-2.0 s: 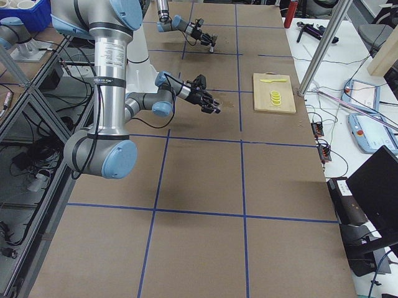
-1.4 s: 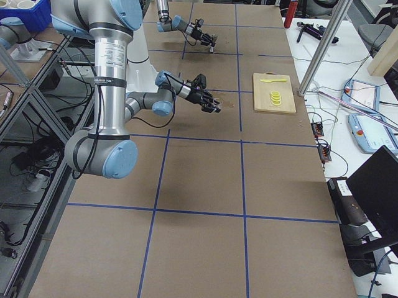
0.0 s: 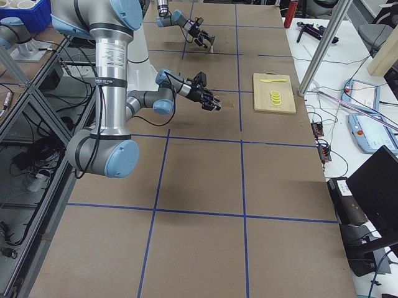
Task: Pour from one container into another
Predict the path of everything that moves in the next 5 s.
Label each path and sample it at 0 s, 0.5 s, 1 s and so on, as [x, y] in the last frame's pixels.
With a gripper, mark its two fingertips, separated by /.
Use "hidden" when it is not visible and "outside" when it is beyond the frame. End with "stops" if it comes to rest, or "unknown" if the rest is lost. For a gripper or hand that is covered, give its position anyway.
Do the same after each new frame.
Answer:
small clear glass cup: [218, 101] [217, 110] [217, 118] [214, 126] [210, 134] [205, 135] [204, 137] [203, 138] stops
robot's left gripper: [209, 46]/[205, 52] [203, 42]/[197, 48] [201, 37]/[194, 43] [211, 29]/[204, 35] [219, 23]/[213, 28] [223, 22]/[217, 27] [223, 22]/[217, 27] stops
robot's right gripper: [220, 104]/[220, 110] [220, 105]/[220, 111] [219, 117]/[219, 124] [218, 132]/[218, 138] [213, 135]/[213, 142] [208, 137]/[208, 143] [207, 137]/[207, 143] [207, 139]/[207, 145] [206, 140]/[206, 147] [205, 135]/[205, 146] [204, 131]/[204, 144]

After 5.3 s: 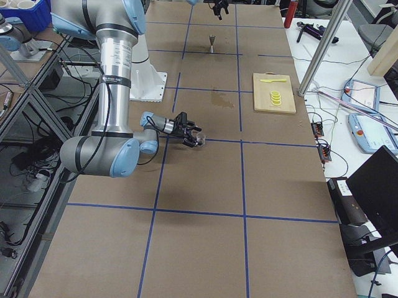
robot's left gripper: [224, 19]/[218, 24] [224, 19]/[218, 24] [224, 19]/[218, 24] [224, 20]/[218, 25] [225, 17]/[220, 23] [236, 7]/[232, 14] outside/[237, 1] outside outside/[224, 1] outside/[220, 3] [221, 0]/[219, 4]
robot's right gripper: [202, 131]/[202, 144] [196, 132]/[196, 146] [187, 134]/[188, 148] [186, 140]/[187, 154] [192, 146]/[195, 161] [199, 162]/[204, 178] [200, 179]/[204, 198] [194, 184]/[199, 205] [194, 179]/[198, 200] [194, 181]/[196, 202] [196, 184]/[199, 205]

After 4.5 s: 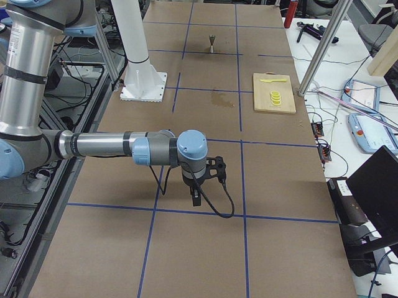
robot's right gripper: [194, 181]/[196, 202] [196, 184]/[199, 205] [199, 178]/[202, 200] [200, 178]/[204, 199] [200, 182]/[204, 202] [200, 181]/[205, 201] [201, 178]/[206, 198] [203, 176]/[208, 196] [204, 174]/[209, 193] [204, 171]/[208, 191] [207, 173]/[210, 194]

